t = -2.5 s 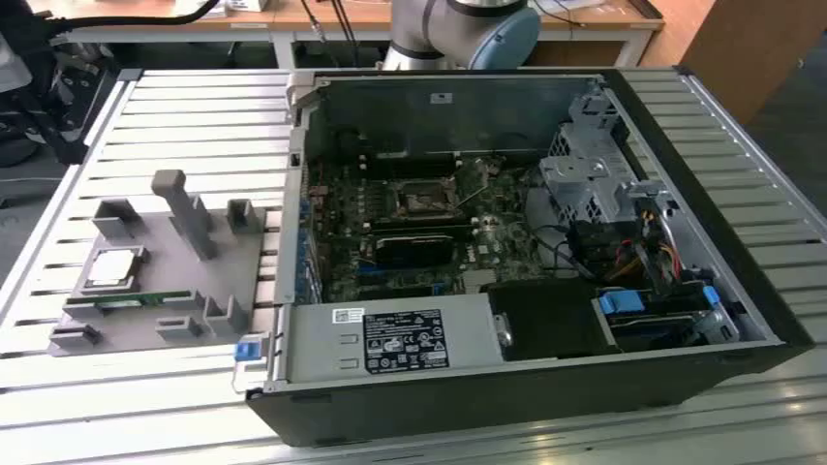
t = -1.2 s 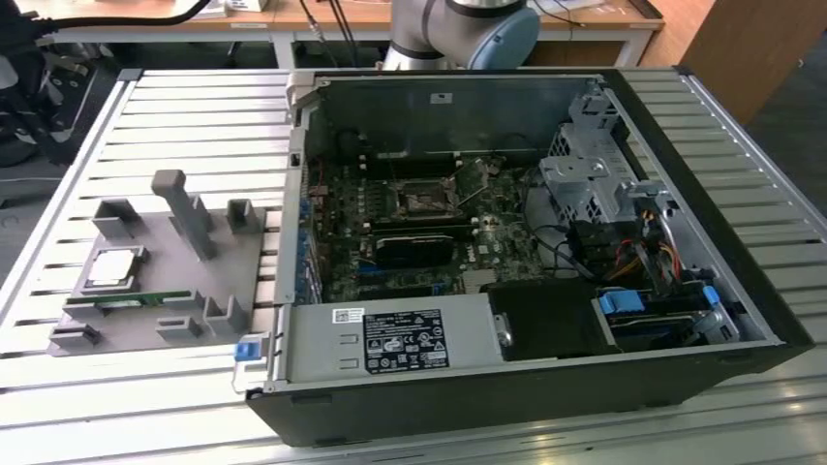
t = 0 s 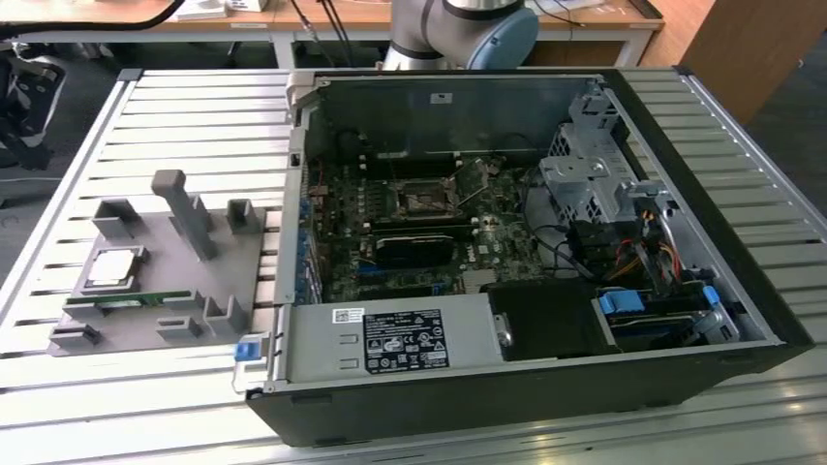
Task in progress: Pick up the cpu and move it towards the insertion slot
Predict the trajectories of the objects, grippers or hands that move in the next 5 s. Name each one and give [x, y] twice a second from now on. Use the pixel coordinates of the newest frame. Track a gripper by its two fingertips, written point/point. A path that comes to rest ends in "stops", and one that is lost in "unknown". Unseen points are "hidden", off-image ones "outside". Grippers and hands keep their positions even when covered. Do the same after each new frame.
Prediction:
black robot gripper: [28, 165]/[43, 165] [18, 168]/[49, 167] [10, 171]/[59, 169] [10, 174]/[65, 172] [11, 177]/[69, 174] [13, 179]/[72, 177] [15, 182]/[74, 180] [18, 185]/[75, 182] [20, 187]/[76, 185] [22, 190]/[78, 187] [25, 193]/[78, 190]

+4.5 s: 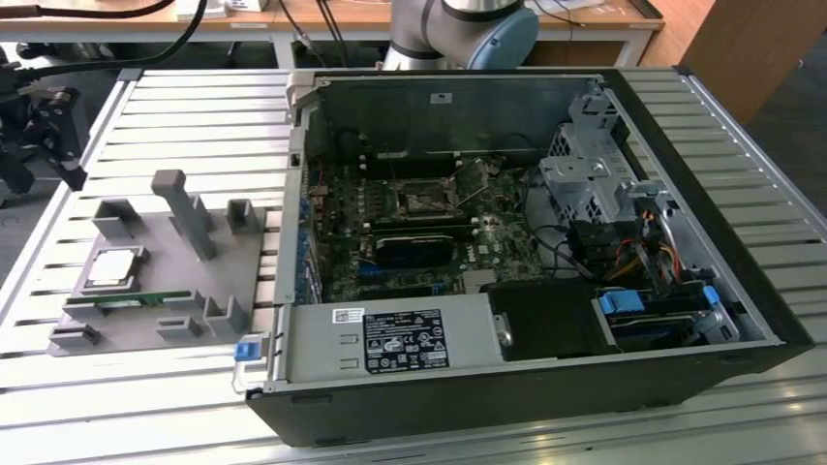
black robot gripper: [22, 190]/[78, 187] [25, 193]/[78, 190] [27, 196]/[80, 193] [30, 199]/[81, 196] [31, 204]/[85, 201] [30, 209]/[88, 206] [30, 215]/[94, 211] [30, 220]/[99, 215] [33, 225]/[101, 219] [36, 229]/[103, 223] [39, 233]/[106, 228]

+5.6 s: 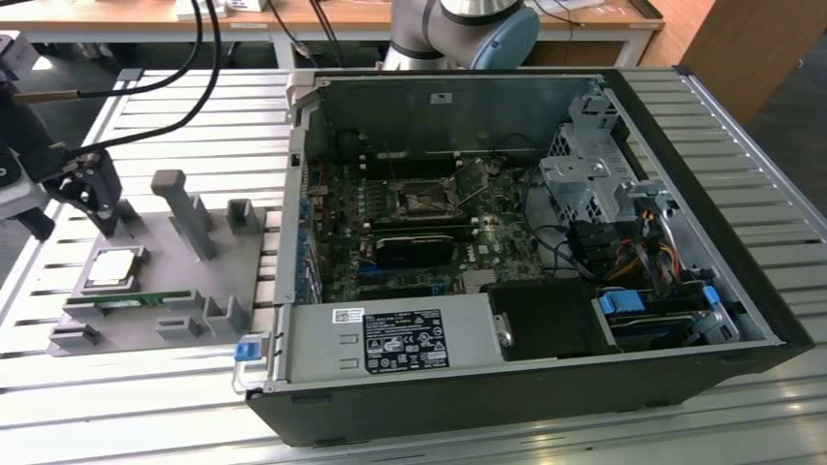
black robot gripper: [43, 238]/[109, 232] [43, 241]/[112, 236] [44, 244]/[115, 239] [46, 246]/[116, 241] [48, 248]/[118, 243] [50, 250]/[119, 245] [52, 252]/[120, 247] [53, 254]/[122, 248] [54, 256]/[124, 251] stops

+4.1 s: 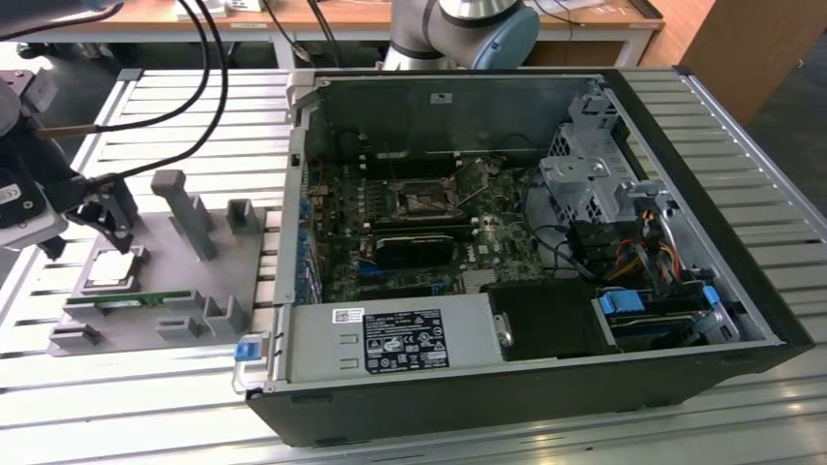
black robot gripper: [54, 256]/[124, 251] [53, 258]/[127, 252] [54, 261]/[130, 254] [55, 263]/[133, 257] [58, 264]/[134, 258] [61, 265]/[135, 259] [64, 266]/[137, 260] [67, 267]/[138, 262] [69, 268]/[139, 263] stops

